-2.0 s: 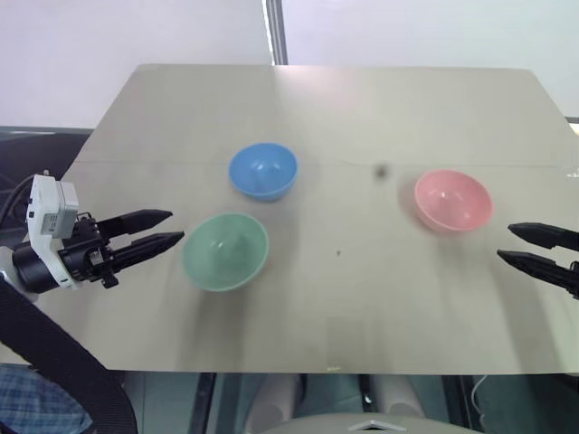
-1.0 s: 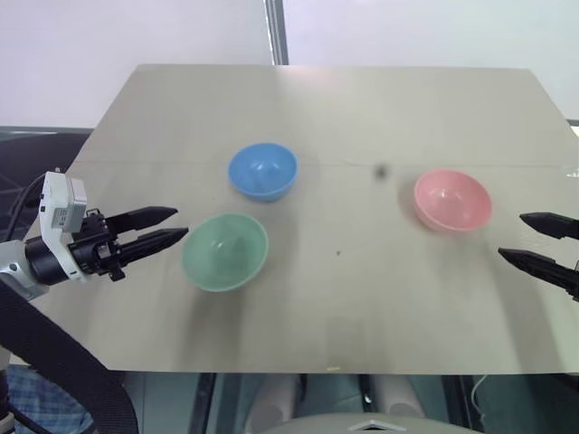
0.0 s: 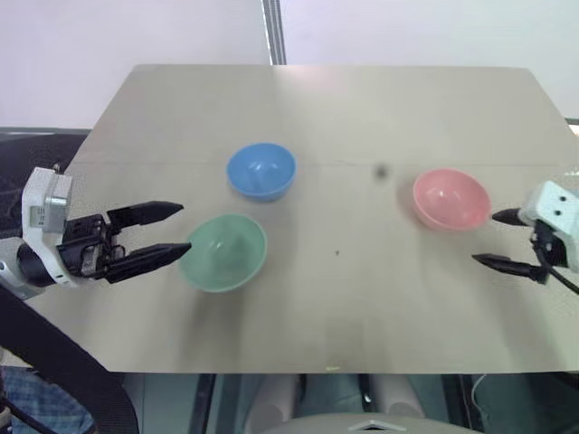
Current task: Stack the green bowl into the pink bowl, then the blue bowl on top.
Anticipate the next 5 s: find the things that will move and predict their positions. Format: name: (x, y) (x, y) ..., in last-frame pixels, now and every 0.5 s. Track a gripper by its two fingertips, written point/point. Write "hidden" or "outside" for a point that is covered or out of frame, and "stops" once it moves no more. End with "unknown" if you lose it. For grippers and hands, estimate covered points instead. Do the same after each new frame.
pink bowl: (452, 202) (449, 200) (447, 195) (411, 208) (360, 225) (341, 232) stops
green bowl: (223, 252) (221, 254) (219, 255) (218, 255) (218, 255) (218, 255) (218, 255) (218, 255) (218, 255) (216, 255) (209, 254)
left gripper: (184, 207)/(192, 245) (190, 208)/(193, 250) (189, 206)/(191, 251) (187, 205)/(191, 249) (189, 206)/(193, 249) (191, 209)/(194, 250) (186, 219)/(192, 261) (189, 238)/(192, 282) (207, 256)/(206, 302) (208, 260)/(203, 302) (205, 272)/(199, 303)
right gripper: (490, 216)/(471, 256) (455, 203)/(440, 240) (437, 203)/(429, 225) (402, 216)/(400, 238) (358, 228)/(360, 260) (370, 211)/(368, 250) (460, 177)/(455, 209) (473, 177)/(473, 216) (471, 193)/(473, 240) (464, 209)/(467, 258) (454, 231)/(459, 282)

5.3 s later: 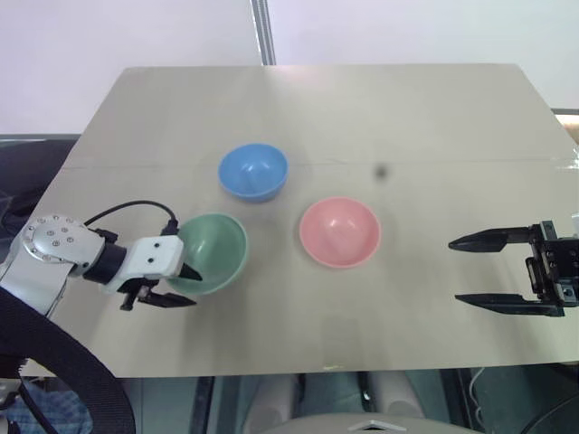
green bowl: (205, 253) (234, 232) (269, 210) (306, 207) (325, 201) (337, 214) (342, 223) stops
left gripper: (203, 278)/(197, 303) (224, 264)/(222, 275) (252, 244)/(250, 252) (284, 240)/(280, 246) (301, 232)/(296, 238) (322, 220)/(306, 236) (300, 206)/(282, 230) (249, 193)/(237, 218) (254, 193)/(242, 218) (254, 188)/(243, 209) (255, 185)/(247, 198)
right gripper: (448, 245)/(454, 297) (446, 243)/(453, 294) (445, 241)/(450, 291) (443, 239)/(448, 288) (442, 239)/(447, 288) (441, 238)/(445, 287) (443, 228)/(445, 277) (444, 212)/(444, 262) (463, 197)/(452, 235) stops

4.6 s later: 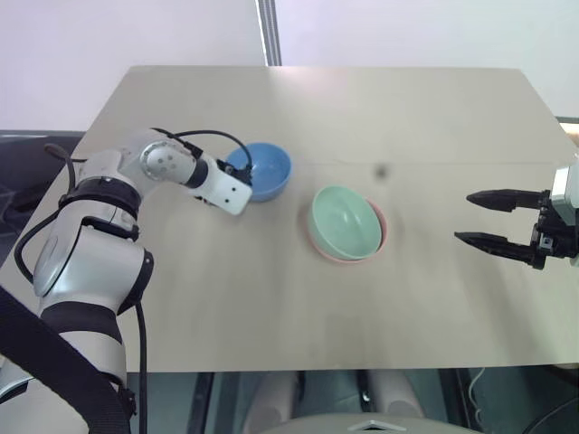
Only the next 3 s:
blue bowl: (259, 172) (257, 176) (316, 146) (330, 174) (345, 201) (353, 215) (352, 216)
left gripper: (253, 187)/(242, 206) (255, 184)/(248, 196) (299, 174)/(294, 182) (320, 183)/(304, 200) (341, 192)/(314, 218) (336, 189)/(308, 223) (252, 155)/(254, 197)
right gripper: (466, 197)/(454, 234) (464, 200)/(453, 236) (483, 193)/(471, 233) (502, 193)/(488, 234) (520, 193)/(505, 235) (533, 197)/(517, 238) (537, 213)/(523, 249)

